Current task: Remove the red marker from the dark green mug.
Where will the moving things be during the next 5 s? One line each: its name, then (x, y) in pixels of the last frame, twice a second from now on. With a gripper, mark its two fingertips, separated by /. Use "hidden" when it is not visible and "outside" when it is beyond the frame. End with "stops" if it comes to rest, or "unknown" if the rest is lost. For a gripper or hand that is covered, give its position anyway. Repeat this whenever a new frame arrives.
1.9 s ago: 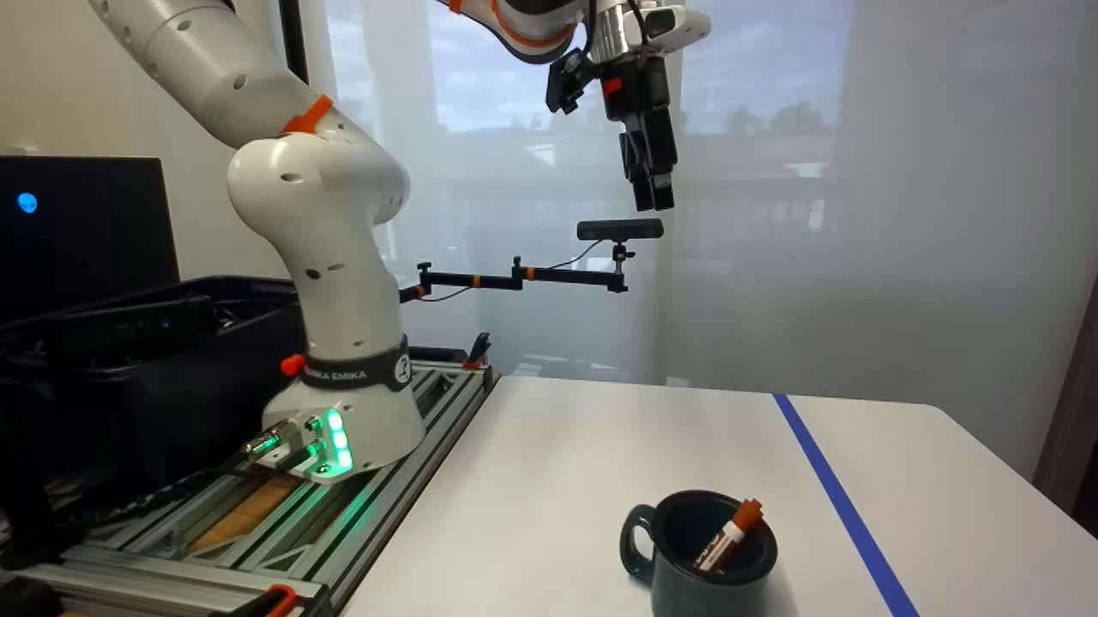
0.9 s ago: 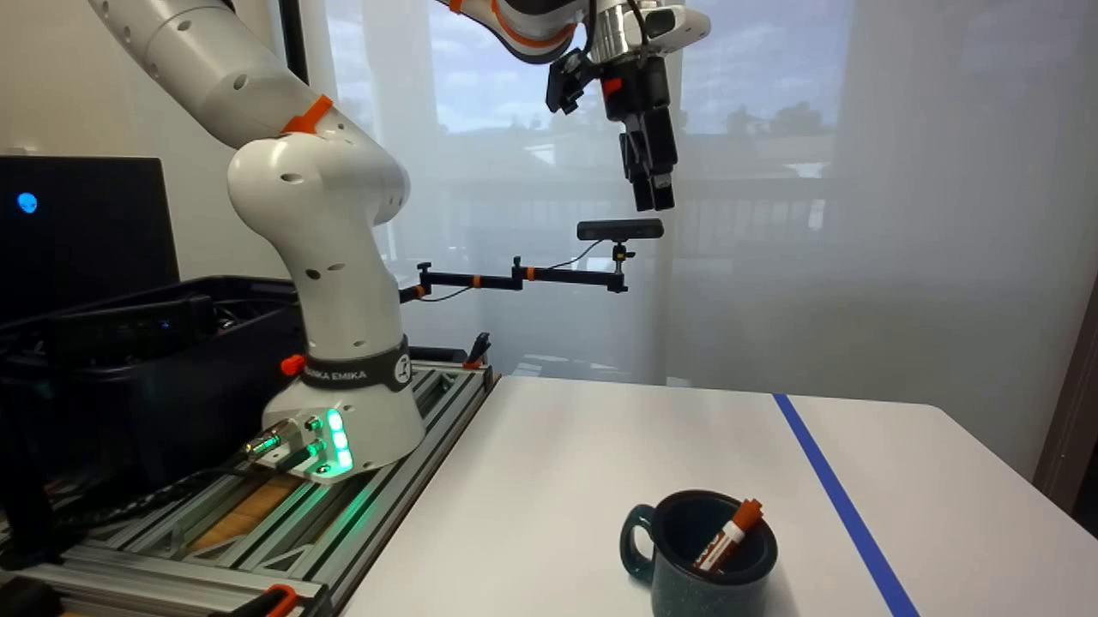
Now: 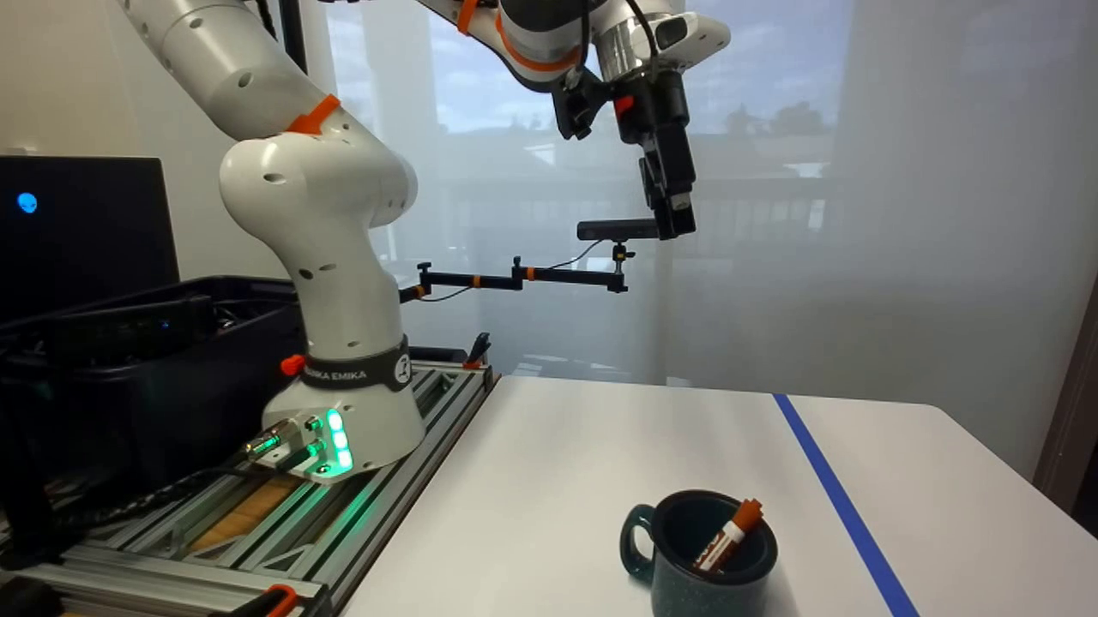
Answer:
gripper: (686, 233)/(670, 240) (690, 245)/(678, 253) (703, 254)/(686, 257) (713, 306)/(685, 289) (713, 374)/(683, 340) (706, 414)/(679, 373) (704, 430)/(665, 386) (713, 494)/(676, 432) (691, 530)/(663, 460) (693, 533)/(664, 462) (717, 523)/(675, 458)

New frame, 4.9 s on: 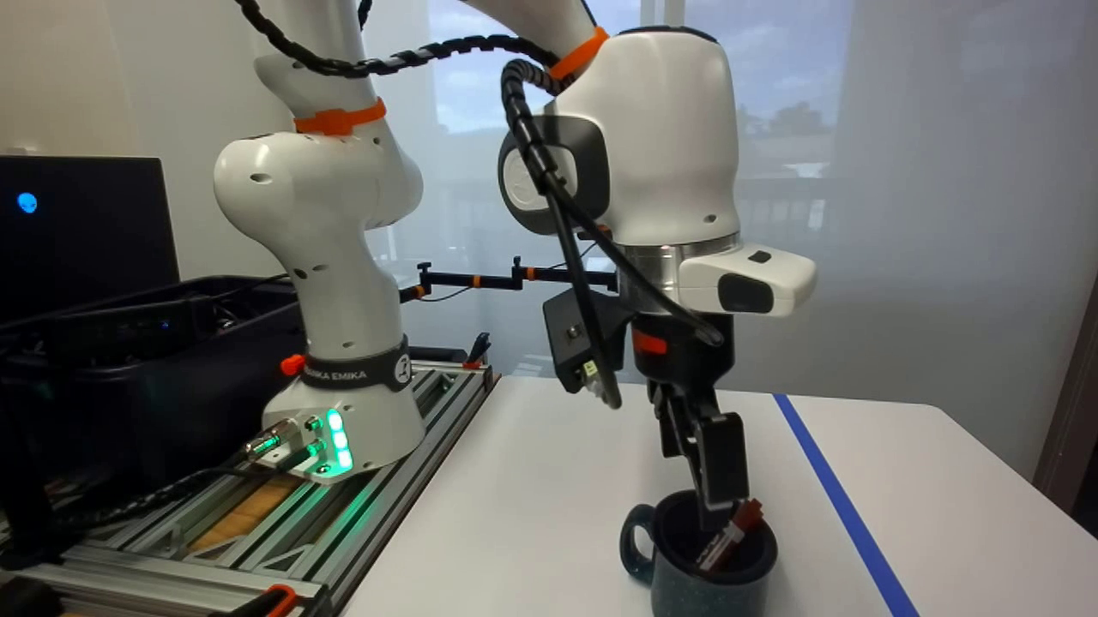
red marker: (719, 548) (719, 548) (719, 548) (719, 548) (719, 548) (721, 550) (723, 552) (726, 554) (734, 554) (752, 550) (775, 530)
gripper: (712, 523)/(673, 457) (735, 518)/(689, 464) (728, 512)/(693, 473) (729, 523)/(693, 483) (751, 536)/(714, 500) (754, 545)/(720, 512) (756, 546)/(728, 520) (754, 540)/(738, 526) (755, 538)/(740, 525) (771, 535)/(755, 522) (808, 501)/(789, 490)

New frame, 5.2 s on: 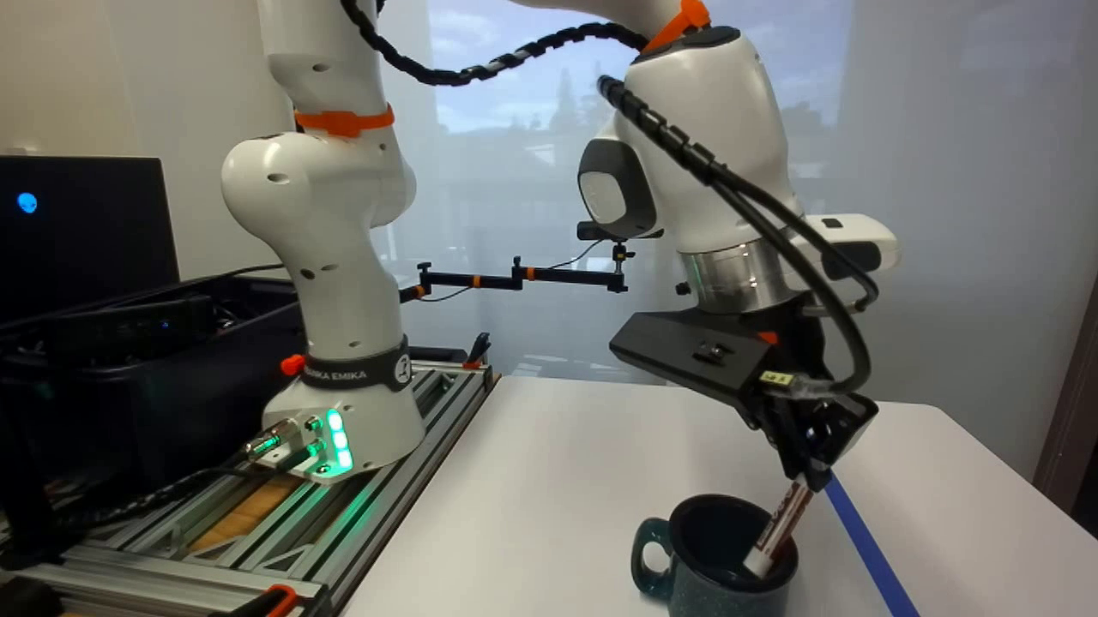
red marker: (786, 516) (823, 468) (833, 439) (809, 422) (782, 452) (779, 489) (796, 509) (798, 519) (798, 535) stops
gripper: (817, 482)/(798, 473) (845, 438)/(825, 432) (863, 408)/(843, 405) (828, 396)/(811, 392) (802, 426)/(787, 420) (802, 463)/(787, 455) (827, 478)/(812, 470) (832, 494)/(817, 485) (850, 521)/(814, 497) (893, 517)/(824, 471) (820, 541)/(775, 490)

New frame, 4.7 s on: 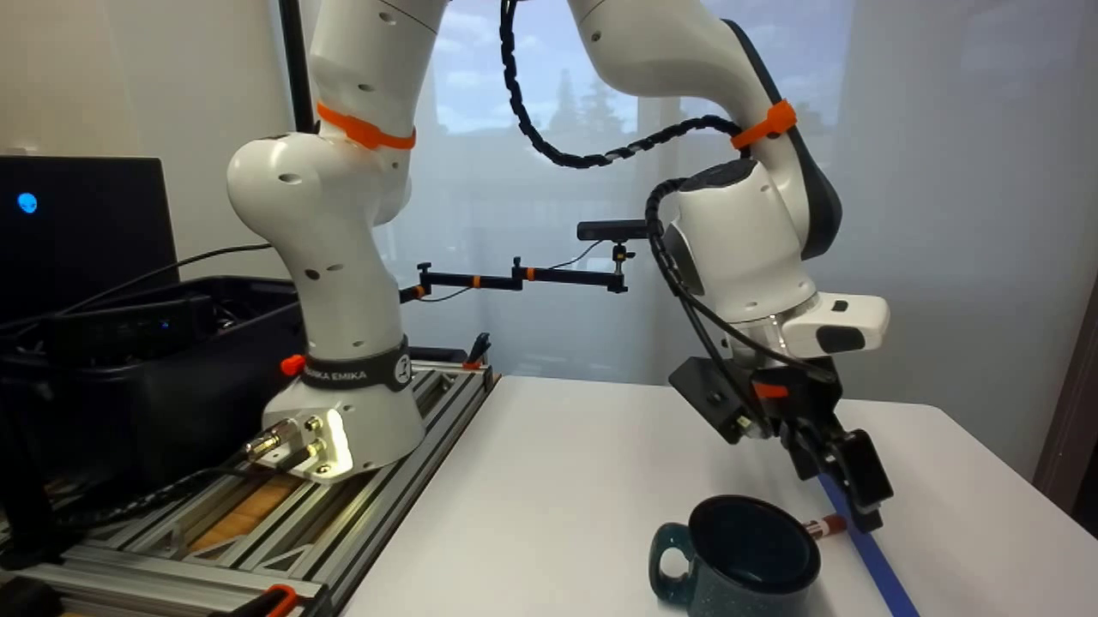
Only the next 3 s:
gripper: (868, 525)/(810, 477) (816, 551)/(773, 498) (860, 541)/(807, 487) (898, 466)/(837, 421) (875, 406)/(822, 373) stops

